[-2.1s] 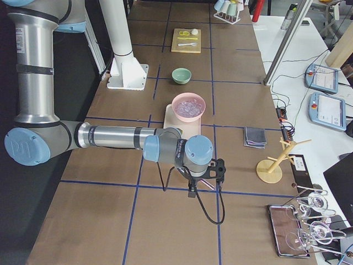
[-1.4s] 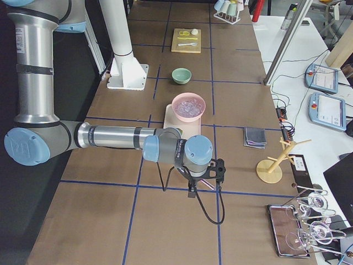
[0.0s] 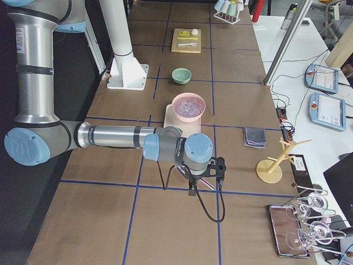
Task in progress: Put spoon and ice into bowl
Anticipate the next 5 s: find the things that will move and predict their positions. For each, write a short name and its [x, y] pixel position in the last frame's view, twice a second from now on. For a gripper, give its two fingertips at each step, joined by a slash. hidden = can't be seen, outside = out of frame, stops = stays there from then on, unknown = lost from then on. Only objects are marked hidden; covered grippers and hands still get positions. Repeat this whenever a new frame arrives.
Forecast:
robot's left gripper: outside [201, 3]/[200, 7] [195, 16]/[196, 21] [189, 30]/[190, 35] [186, 37]/[187, 43] [186, 41]/[187, 46] [186, 42]/[186, 46] [186, 44]/[186, 46] [185, 42]/[185, 43] [187, 39]/[188, 40] [182, 50]/[183, 51]
robot's right gripper: [194, 169]/[192, 190] [195, 168]/[193, 188] [196, 164]/[195, 185] [195, 165]/[195, 185] [196, 165]/[195, 185] [196, 164]/[195, 185] [196, 164]/[195, 185] [196, 164]/[195, 185] [196, 164]/[195, 185] [198, 157]/[199, 177] [203, 140]/[204, 158]

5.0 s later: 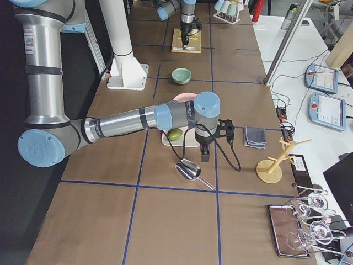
white plastic spoon: [185, 49] [181, 60] hidden hidden hidden hidden hidden hidden [176, 75] stops
robot's left gripper: [182, 51]/[182, 52] [178, 62]/[178, 63] [178, 69]/[178, 70] [178, 69]/[179, 71] [181, 62]/[184, 68] [187, 45]/[189, 51] [190, 32]/[191, 38] [189, 26]/[190, 32] stops
robot's right gripper: [203, 139]/[205, 157] [204, 115]/[203, 131] [200, 100]/[198, 115] [199, 95]/[197, 110] [197, 93]/[196, 107] [193, 94]/[193, 107] [189, 97]/[190, 108] [186, 101]/[186, 111] [186, 104]/[187, 112] stops

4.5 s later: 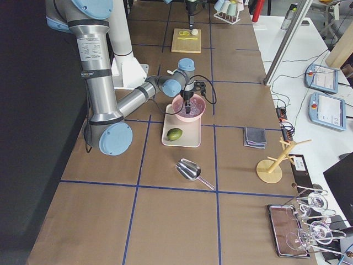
clear ice cube: [188, 112] [188, 112] [188, 112] [188, 111] [189, 100] [189, 85] [185, 74] [183, 72] [182, 71] [182, 77] [183, 78]
robot's left gripper: [189, 24]/[190, 30] [189, 24]/[190, 30] [189, 24]/[190, 30] [189, 24]/[189, 30] [188, 24]/[189, 29] [188, 17]/[188, 23] [191, 5]/[190, 11] outside/[194, 2] outside/[194, 0] outside outside
robot's right gripper: [187, 105]/[187, 113] [187, 105]/[188, 113] [187, 105]/[188, 112] [188, 107]/[188, 111] [190, 99]/[190, 103] [190, 82]/[190, 85] [185, 70]/[185, 73] [181, 67]/[181, 70] [181, 64]/[181, 70] [188, 63]/[188, 72] [197, 67]/[198, 78]

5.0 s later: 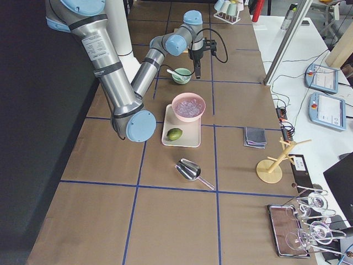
robot's right gripper: [197, 68]/[199, 80] [201, 91]/[205, 104] [198, 123]/[204, 139] [193, 156]/[197, 175] [192, 164]/[194, 184] [194, 169]/[196, 189] [192, 172]/[194, 193] stops

